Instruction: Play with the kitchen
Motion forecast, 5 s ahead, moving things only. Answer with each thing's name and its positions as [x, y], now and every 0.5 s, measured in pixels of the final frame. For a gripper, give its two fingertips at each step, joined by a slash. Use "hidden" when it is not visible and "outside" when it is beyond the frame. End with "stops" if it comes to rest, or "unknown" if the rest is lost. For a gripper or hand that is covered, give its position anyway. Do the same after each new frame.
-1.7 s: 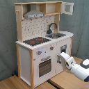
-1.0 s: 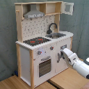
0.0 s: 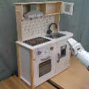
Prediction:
gripper: [67, 42]/[69, 48] [71, 38]/[73, 45] [76, 33]/[79, 40] [83, 28]/[85, 36] [87, 23]/outside [88, 17]/outside outside outside outside outside outside/[88, 12]

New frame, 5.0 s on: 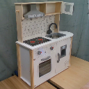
white toy microwave door: [67, 8] [67, 8] [67, 8] [67, 8] [67, 8] [67, 8] [67, 8] [67, 8] [67, 8] [67, 8] [66, 9]
gripper: outside/[88, 12] outside outside/[88, 10] outside [88, 6]/[88, 6] [86, 5]/[86, 5] [86, 4]/[86, 4] [82, 7]/[82, 7] [79, 8]/[79, 8] [74, 9]/[74, 9] [69, 9]/[69, 9]

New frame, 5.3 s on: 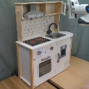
white toy microwave door: [64, 9] [60, 9] [58, 9] [56, 9] [55, 9] [55, 8] [54, 8] stops
gripper: [66, 9]/[66, 9] [61, 9]/[61, 9] [58, 9]/[58, 9] [55, 8]/[55, 8] [54, 9]/[54, 9] [52, 8]/[52, 8] [50, 8]/[50, 8] [50, 6]/[50, 6] [50, 3]/[51, 10] [51, 3]/[52, 11] [53, 5]/[54, 12]

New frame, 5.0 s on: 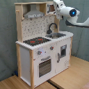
gripper: [53, 5]/[54, 12] [54, 6]/[55, 14] [55, 8]/[56, 15] [54, 12]/[56, 18] [52, 18]/[55, 23] [52, 26]/[56, 30] [52, 32]/[57, 36] [54, 37]/[58, 40] [56, 42]/[60, 44] [57, 44]/[61, 47] [57, 46]/[60, 49]

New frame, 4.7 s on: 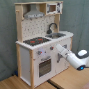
gripper: [57, 45]/[61, 48] [57, 47]/[60, 50] [57, 49]/[60, 53] [57, 51]/[59, 56] [57, 51]/[58, 57] [56, 52]/[57, 57] [55, 53]/[55, 59] [55, 54]/[54, 61] [54, 55]/[53, 62] [52, 54]/[51, 61] [51, 54]/[51, 61]

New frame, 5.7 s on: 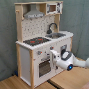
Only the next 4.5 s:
white toy oven door with window: [45, 68] [46, 69] [47, 70] [48, 70] [49, 71] [49, 72] stops
gripper: [48, 54]/[48, 60] [49, 57]/[49, 57] [50, 58]/[50, 58] [51, 60]/[51, 60] [52, 61]/[52, 61] [53, 62]/[53, 62] [53, 62]/[53, 62] [54, 58]/[53, 65] [54, 58]/[53, 65] [54, 56]/[53, 63]

